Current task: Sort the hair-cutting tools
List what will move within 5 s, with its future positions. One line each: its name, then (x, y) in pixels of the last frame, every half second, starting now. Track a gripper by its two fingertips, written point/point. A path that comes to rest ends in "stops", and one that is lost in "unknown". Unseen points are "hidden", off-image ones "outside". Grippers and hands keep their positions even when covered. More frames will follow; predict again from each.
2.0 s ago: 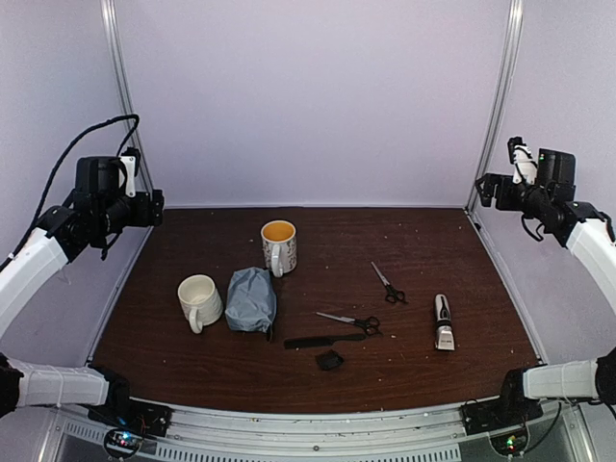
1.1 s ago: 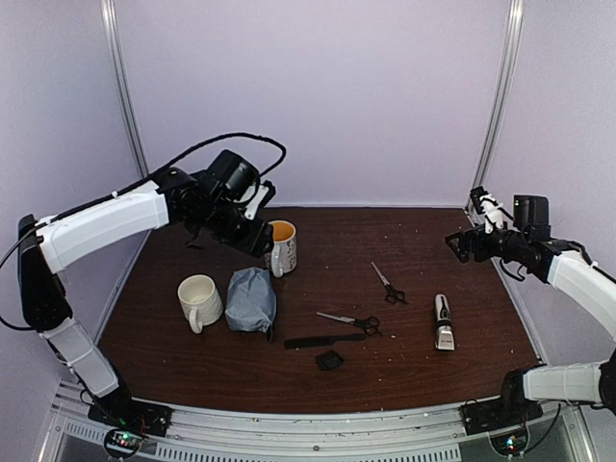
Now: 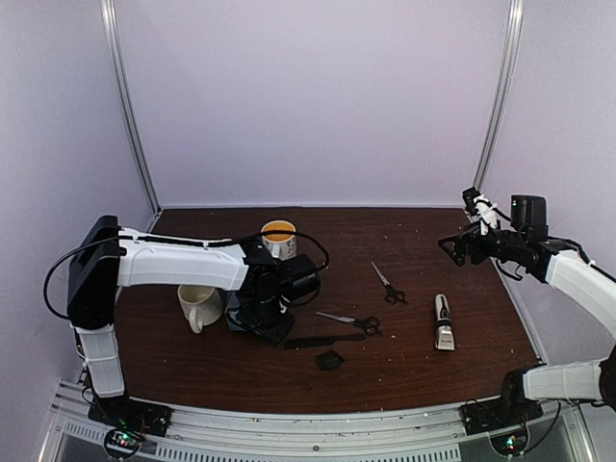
grey zip pouch: (251, 300) (250, 301) (252, 306) (255, 331) (260, 341) (265, 347) (263, 347) (267, 340) (264, 336) (268, 320) (272, 337)
robot's left gripper: (260, 333)/(275, 341) (263, 332)/(263, 333) (250, 325)/(251, 325) (237, 356)/(237, 356) (242, 367)/(242, 367) (243, 371)/(243, 372) (241, 370)/(241, 371) (229, 358)/(229, 358) (226, 359)/(226, 359) (217, 298)/(231, 316) (249, 307)/(256, 330)
robot's right gripper: (438, 242)/(464, 228) (437, 243)/(462, 228) (419, 265)/(436, 242) (375, 302)/(375, 269) (340, 315)/(337, 296) (302, 323)/(302, 307) (299, 335)/(294, 322) (317, 349)/(311, 336) (311, 334)/(311, 330) (309, 325)/(309, 325) (317, 338)/(317, 338)

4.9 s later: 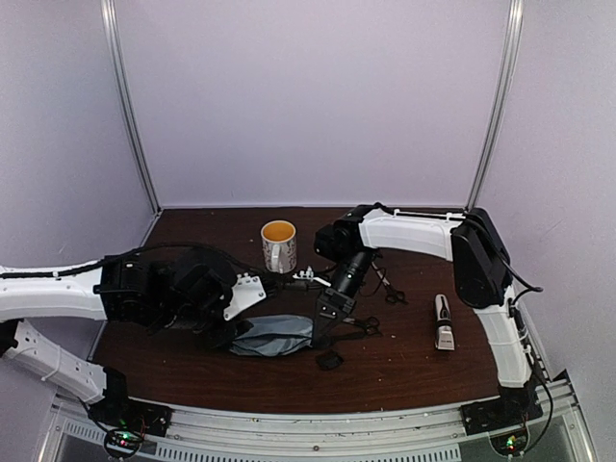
grey zip pouch: (271, 336) (274, 339) (275, 338) (274, 334) (268, 321) (265, 316) (265, 316) (265, 316) (268, 317) (271, 319) (280, 320)
silver and black hair clipper: (444, 322) (444, 322) (444, 322) (444, 322) (444, 322) (444, 322) (442, 322) (443, 322) (445, 321) (447, 319) (429, 301)
robot's left gripper: (241, 303)/(250, 326) (266, 316)/(271, 339) (266, 323)/(269, 341) (259, 319)/(259, 320) (253, 295)/(253, 296) (253, 300)/(254, 301) (252, 301)/(252, 301) (254, 300)/(254, 301) (256, 302)/(256, 302) (259, 305)/(259, 306) (269, 312)/(269, 312)
robot's right gripper: (317, 337)/(317, 336) (320, 343)/(320, 343) (318, 342)/(318, 342) (322, 334)/(322, 334) (425, 286)/(433, 278) (443, 317)/(462, 301) (434, 326)/(451, 309) (440, 323)/(450, 310) (447, 341)/(459, 321) (454, 337)/(461, 326) (452, 308)/(454, 292)

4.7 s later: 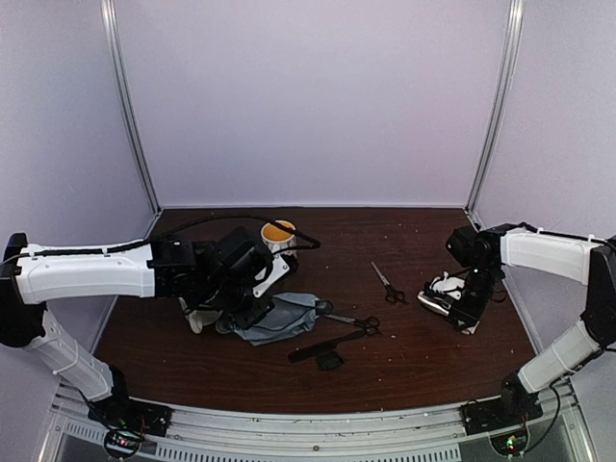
grey zip pouch: (275, 319) (282, 322) (289, 327) (295, 337) (297, 342) (302, 343) (307, 347) (309, 357) (309, 359) (307, 352) (306, 347)
silver and black hair clipper: (449, 313) (416, 294) (383, 290) (353, 307) (334, 318) hidden hidden (322, 345) (322, 345) stops
black clipper guard: (329, 360) (329, 360) (329, 360) (329, 360) (329, 360) (330, 361) (331, 365) (329, 379) (327, 388) stops
robot's left gripper: (264, 303)/(265, 304) (272, 313)/(272, 313) (282, 311)/(282, 311) (288, 321)/(289, 322) (294, 324)/(294, 324) (302, 324)/(303, 324) (309, 324)/(309, 324) (307, 331)/(307, 331) (310, 333)/(310, 333) (304, 332)/(305, 332) (303, 326)/(303, 327)
robot's right gripper: (457, 328)/(463, 315) (443, 296)/(442, 277) (413, 287)/(405, 267) (388, 288)/(377, 269) (374, 294)/(362, 276) (366, 308)/(354, 290) (357, 318)/(344, 301) (348, 336)/(335, 318) (346, 349)/(333, 325) (381, 333)/(380, 311) (354, 336)/(360, 323)

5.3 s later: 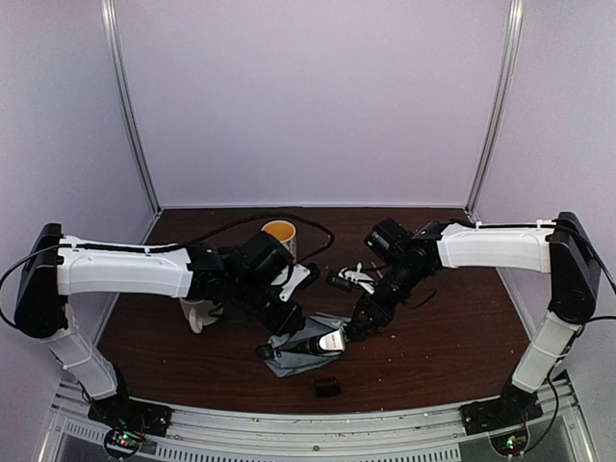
grey zip pouch: (305, 346) (306, 339) (304, 345) (304, 346) (282, 338) (271, 343) (269, 346) (269, 346) (267, 343) (260, 338) (260, 333)
silver and black hair clipper: (317, 345) (309, 340) (304, 347) (302, 349) (285, 343) (268, 348) (265, 350) (265, 350) (261, 346) (256, 342) (253, 336)
robot's left gripper: (299, 324)/(303, 326) (264, 323)/(278, 335) (254, 340)/(270, 354) (245, 357)/(251, 361) (237, 345)/(237, 345) (212, 367)/(222, 370) (223, 305)/(239, 317) (253, 315)/(266, 334) (254, 322)/(259, 330) (251, 316)/(251, 317) (252, 316)/(252, 316)
robot's right gripper: (351, 331)/(351, 330) (350, 325)/(350, 325) (348, 331)/(348, 331) (349, 332)/(349, 332) (328, 321)/(329, 321) (308, 329)/(309, 329) (308, 326)/(313, 324) (309, 327)/(314, 324) (309, 327)/(314, 324) (351, 318)/(353, 307) (358, 385)/(350, 364)

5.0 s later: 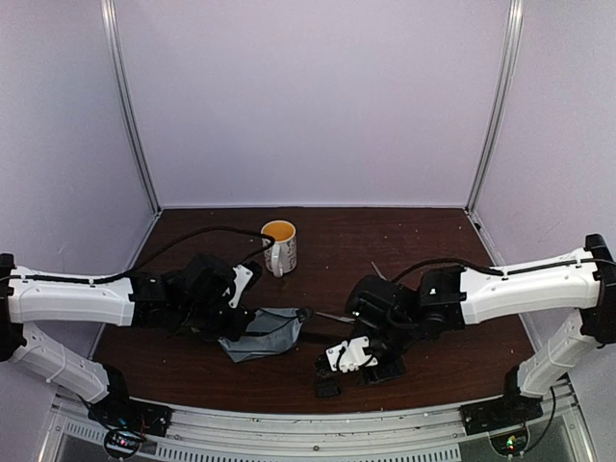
grey zip pouch: (260, 333) (260, 333) (260, 333) (262, 334) (272, 338) (278, 343) stops
silver and black hair clipper: (253, 336) (253, 336) (253, 336) (255, 337) (268, 342) stops
black clipper guard: (327, 387) hidden hidden hidden (292, 326) (280, 337) hidden hidden hidden hidden hidden
robot's left gripper: (252, 316)/(252, 316) (252, 315)/(253, 315) (252, 315)/(252, 315) (254, 316)/(254, 316) (268, 320)/(268, 320) (275, 326)/(276, 326) (275, 325)/(275, 325) (275, 325)/(275, 325) (275, 325)/(275, 325) (272, 324)/(273, 324) (272, 330)/(272, 330)
robot's right gripper: (358, 385)/(350, 364) (335, 401)/(327, 380) (332, 393)/(330, 385) (333, 376)/(332, 372) (308, 321)/(307, 317) (293, 341)/(292, 337) (285, 341)/(284, 338) (285, 347)/(282, 334) (312, 334)/(308, 316) (376, 305)/(379, 293) (384, 292)/(391, 284)

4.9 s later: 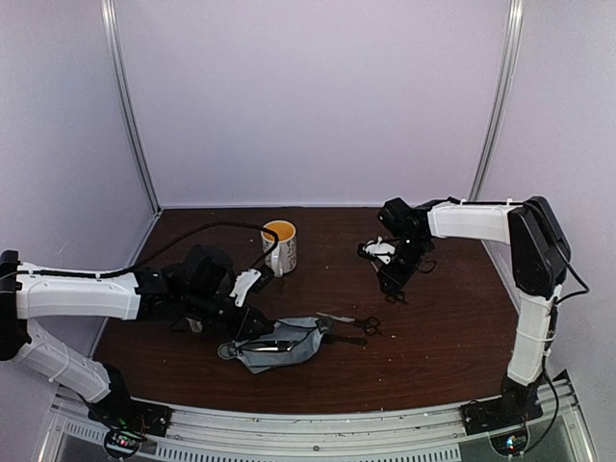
black-handled thinning scissors: (389, 285) (389, 285) (389, 285) (389, 285) (386, 286) (383, 287) (380, 288) (370, 295) (354, 308) (322, 322) hidden
robot's right gripper: (383, 291)/(390, 283) (385, 291)/(396, 281) (393, 296)/(400, 289) (395, 295)/(404, 286) (398, 285)/(405, 278) (394, 296)/(400, 290) (392, 299)/(396, 295) (405, 284)/(407, 281) (391, 312)/(391, 308) (359, 309)/(358, 305) (333, 318)/(332, 314)

